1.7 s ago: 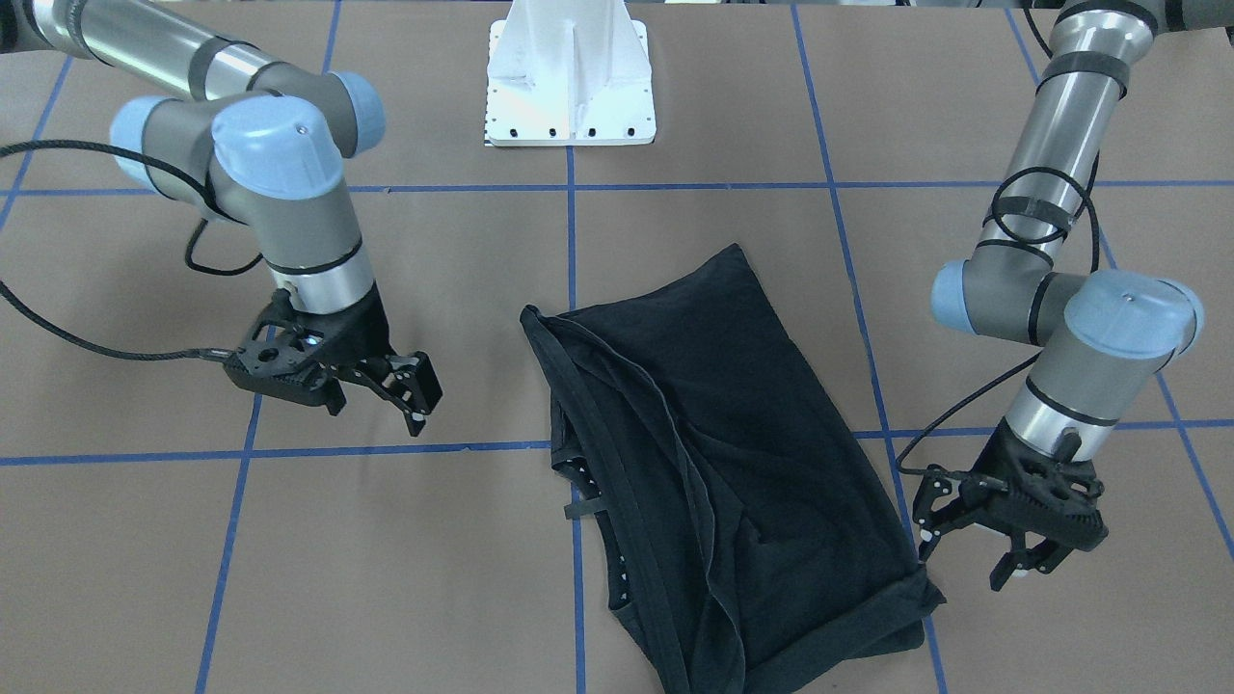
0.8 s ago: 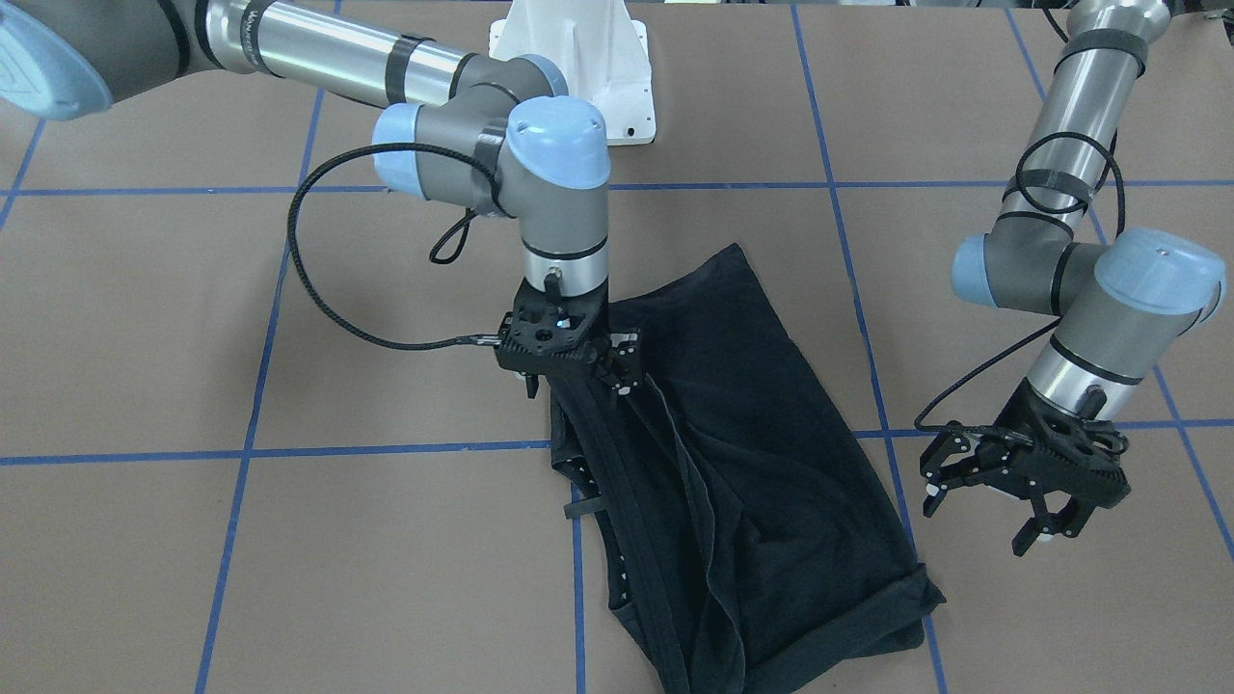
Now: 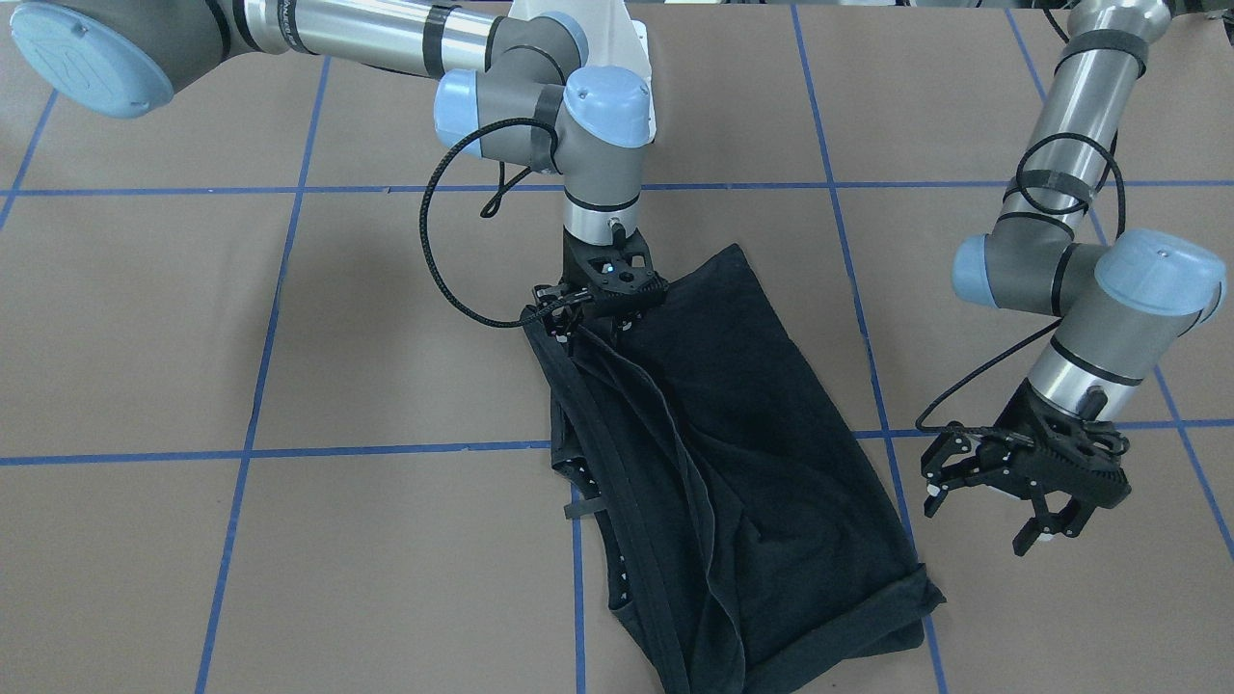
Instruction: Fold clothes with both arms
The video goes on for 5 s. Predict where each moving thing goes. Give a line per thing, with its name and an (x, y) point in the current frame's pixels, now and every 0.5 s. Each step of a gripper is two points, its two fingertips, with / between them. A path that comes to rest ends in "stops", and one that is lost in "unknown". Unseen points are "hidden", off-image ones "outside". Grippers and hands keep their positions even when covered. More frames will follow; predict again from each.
black T-shirt: (721, 480) (721, 480) (719, 479) (714, 477) (709, 475) (708, 474) (708, 474) (705, 473) (701, 470) (684, 458) (635, 419)
robot's right gripper: (613, 340)/(571, 350) (603, 338)/(587, 343) (590, 337)/(589, 337) (522, 333)/(522, 333) (510, 335)/(502, 337) (566, 380)/(504, 385) (587, 429)/(526, 428) (583, 436)/(530, 435) (567, 434)/(563, 434) (547, 393)/(544, 393) (512, 320)/(509, 320)

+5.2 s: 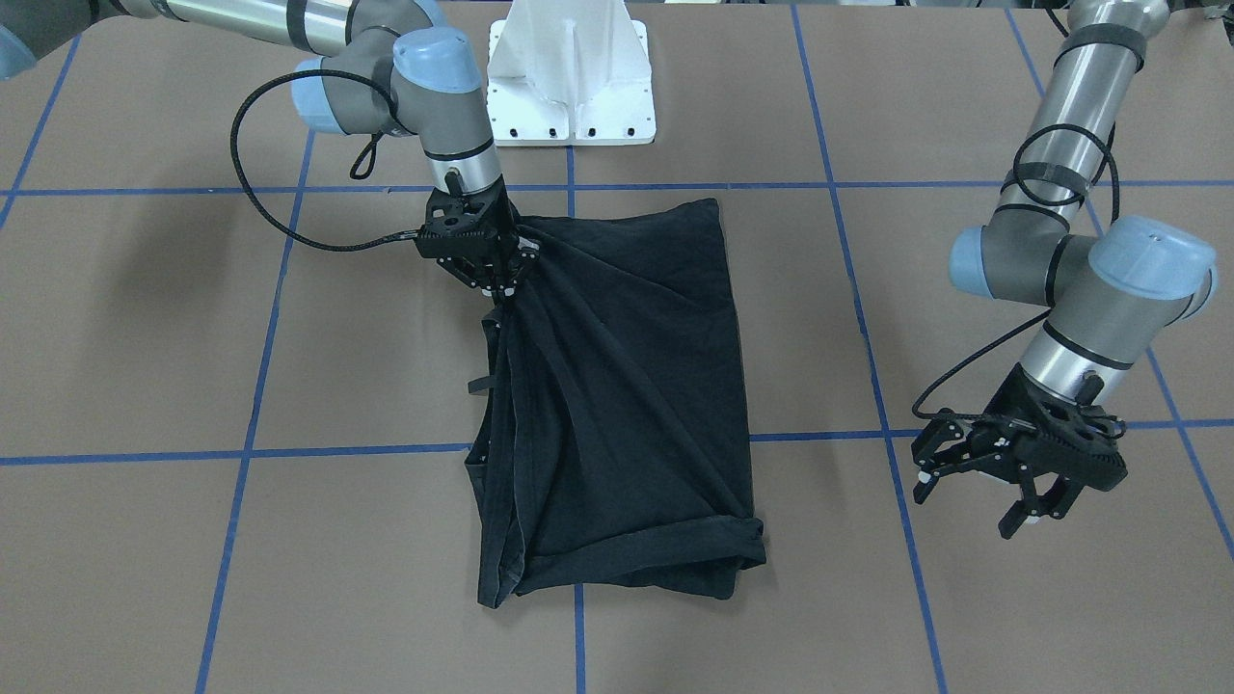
robot's left gripper: (998, 531)/(919, 499) (972, 514)/(895, 481) (830, 388)/(770, 357) (745, 254)/(697, 234) (712, 217)/(682, 208) (730, 213)/(702, 205) (730, 214)/(701, 206) (717, 213)/(693, 207) (702, 212)/(699, 211) stops
robot's right gripper: (507, 310)/(504, 310) (513, 297)/(480, 299) (505, 278)/(441, 282) (500, 272)/(435, 274) (502, 271)/(437, 274) (504, 271)/(439, 273) (503, 271)/(439, 274) (503, 271)/(439, 274) (504, 271)/(439, 273) (500, 282)/(439, 281) (510, 300)/(461, 293)

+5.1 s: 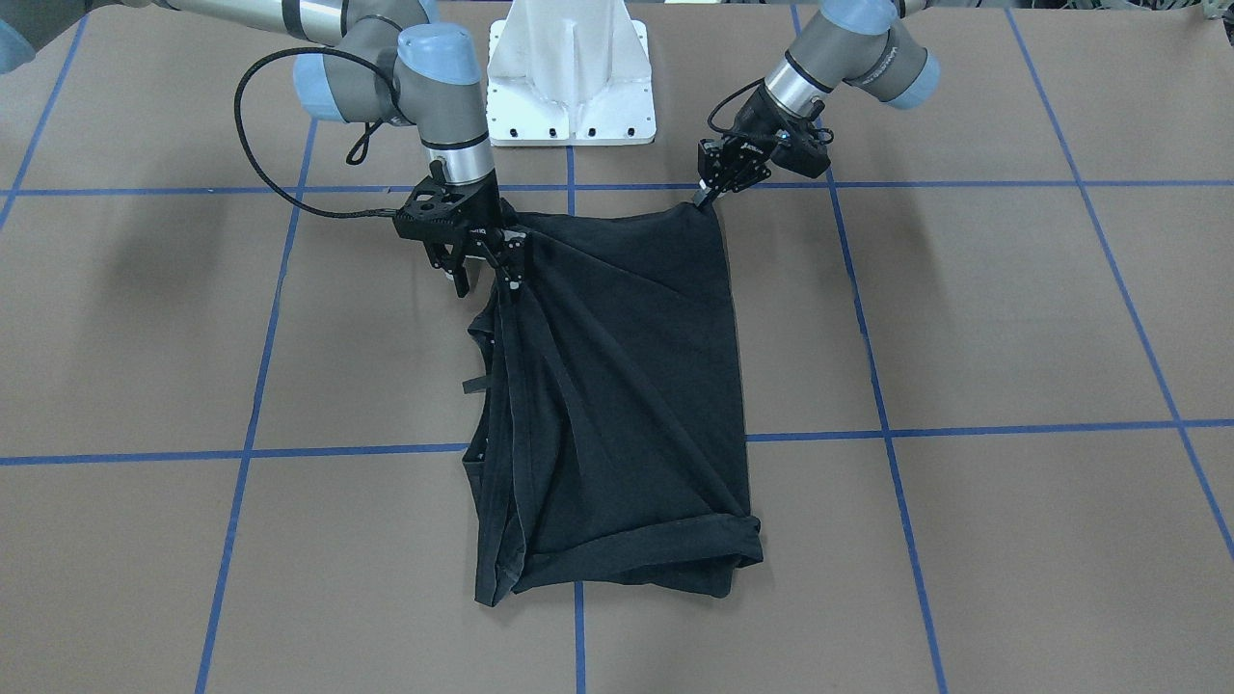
black T-shirt: (615, 403) (615, 403) (615, 403) (606, 384) (586, 343) (575, 329) (572, 342) (569, 356) (566, 378) (562, 411) (562, 426)
robot's left gripper: (698, 209)/(697, 208) (699, 209)/(698, 209) (699, 209)/(698, 209) (697, 208)/(696, 207) (683, 169)/(682, 168) (674, 101)/(672, 100) (659, 131)/(657, 130) (668, 222)/(666, 221) (674, 333)/(672, 333) (667, 423)/(665, 423) (706, 480)/(704, 480)
robot's right gripper: (512, 302)/(464, 295) (514, 303)/(475, 296) (517, 299)/(489, 294) (508, 293)/(506, 292) (496, 244)/(493, 244) (493, 187)/(491, 187) (472, 226)/(470, 226) (471, 270)/(468, 269) (465, 333)/(462, 332) (467, 409)/(464, 408) (455, 445)/(452, 444)

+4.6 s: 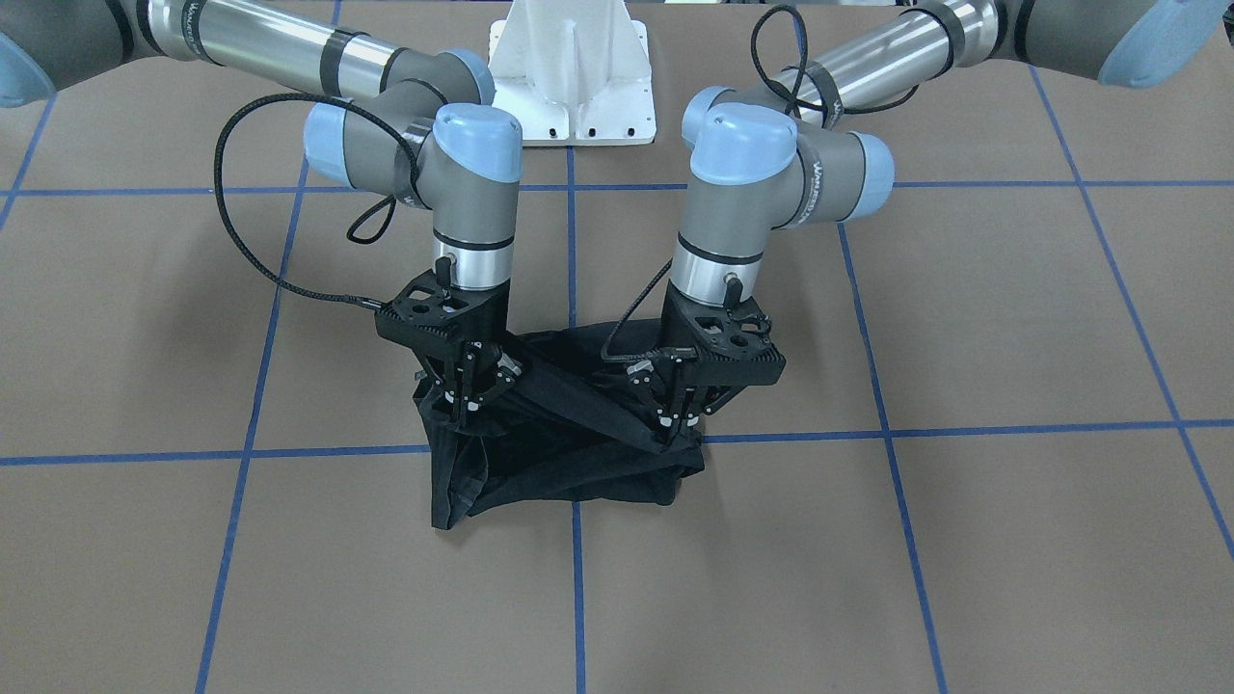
black T-shirt: (561, 420) (562, 428) (564, 435) (565, 441) (565, 441) (565, 441) (565, 448) stops
robot's left gripper: (678, 445)/(676, 445) (707, 486)/(705, 486) (735, 488)/(681, 483) (831, 485)/(751, 463) (845, 483)/(766, 460) (847, 482)/(768, 459) (850, 479)/(771, 456) (852, 480)/(773, 457) (855, 467)/(776, 444) (904, 414)/(821, 387) (1096, 350)/(1000, 323)
robot's right gripper: (464, 424)/(462, 423) (458, 448)/(454, 446) (494, 470)/(441, 453) (542, 442)/(468, 418) (579, 388)/(542, 374) (563, 372)/(563, 372) (534, 401)/(534, 401) (486, 509)/(486, 509) (471, 572)/(471, 571) (402, 527)/(364, 519) (145, 416)/(51, 419)

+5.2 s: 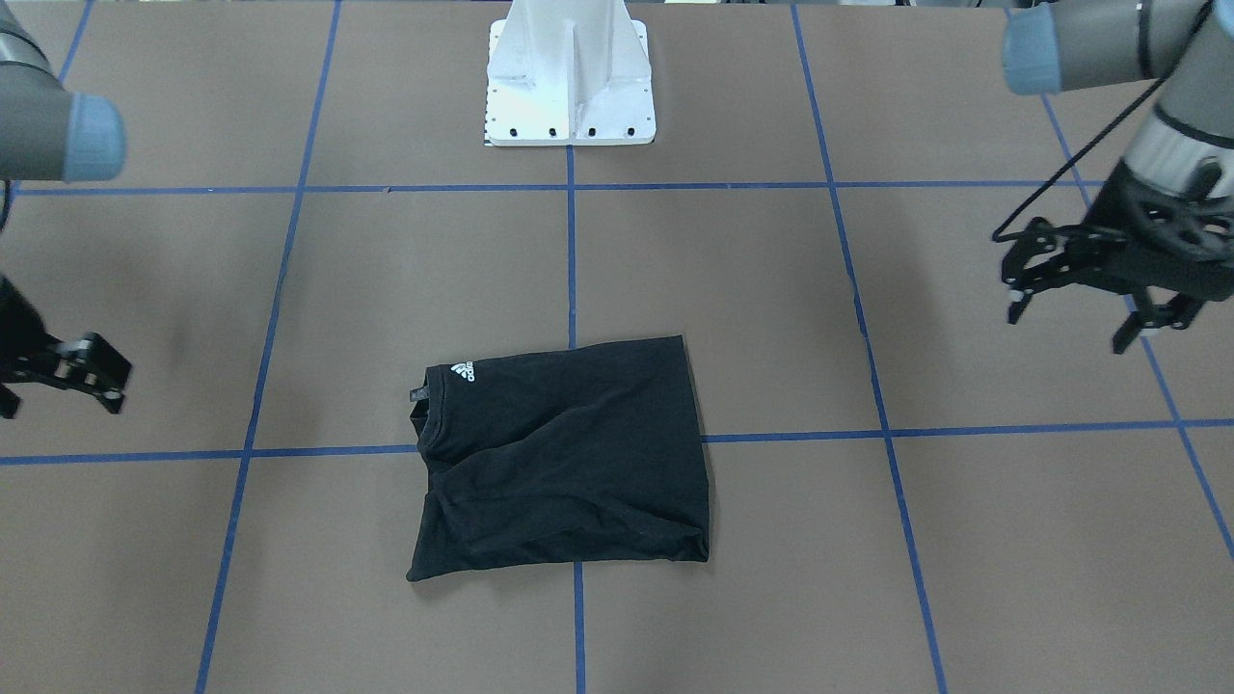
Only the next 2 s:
robot's left gripper: (1195, 334)/(1095, 307) outside/(1219, 274) outside outside outside
robot's right gripper: (31, 373)/outside outside outside stops

